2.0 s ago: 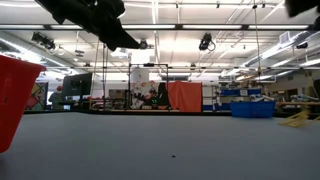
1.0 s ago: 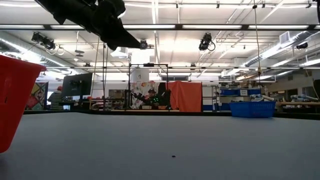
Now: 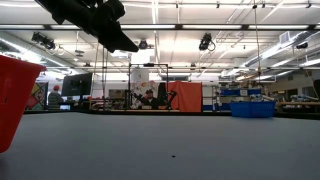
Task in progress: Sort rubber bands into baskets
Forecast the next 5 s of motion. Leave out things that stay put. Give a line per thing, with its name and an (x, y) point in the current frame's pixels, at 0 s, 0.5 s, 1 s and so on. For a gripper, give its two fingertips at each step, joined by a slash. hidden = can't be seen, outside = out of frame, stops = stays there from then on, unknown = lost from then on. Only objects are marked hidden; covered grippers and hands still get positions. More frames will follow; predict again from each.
robot's left gripper: (138, 50)/(138, 49) (139, 49)/(139, 48) (138, 49)/(138, 48) (138, 49)/(138, 48) (138, 50)/(138, 49) (137, 51)/(137, 50) (137, 51)/(137, 51) (136, 53)/(136, 52) (136, 53)/(136, 52) (136, 52)/(136, 51) (119, 40)/(118, 39)
robot's right gripper: outside outside outside outside outside outside outside outside outside outside (254, 56)/(255, 59)

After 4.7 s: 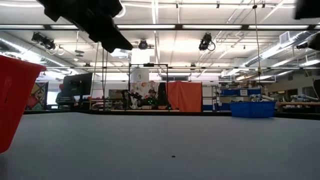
robot's left gripper: (132, 49)/(132, 48) (123, 36)/(123, 35) (133, 21)/(133, 21) (118, 30)/(118, 29) (102, 41)/(102, 40) (100, 52)/(100, 51) (99, 52)/(99, 51) (91, 51)/(91, 50) (87, 49)/(87, 48) (86, 50)/(86, 49) (84, 44)/(84, 43)
robot's right gripper: outside (234, 58)/(235, 61) (198, 34)/(198, 34) (218, 9)/(218, 9) (243, 17)/(243, 17) (242, 30)/(242, 30) (244, 38)/(244, 38) (248, 36)/(248, 36) (255, 38)/(254, 39) (251, 45)/(251, 45) (257, 32)/(257, 33)

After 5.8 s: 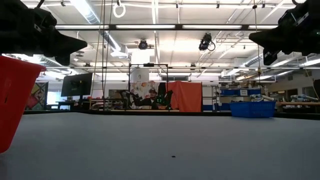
robot's left gripper: (86, 44)/(85, 43) (87, 49)/(87, 49) (87, 51)/(87, 50) (87, 51)/(87, 51) (87, 47)/(87, 46) stops
robot's right gripper: (249, 37)/(249, 37) (247, 49)/(247, 49) stops

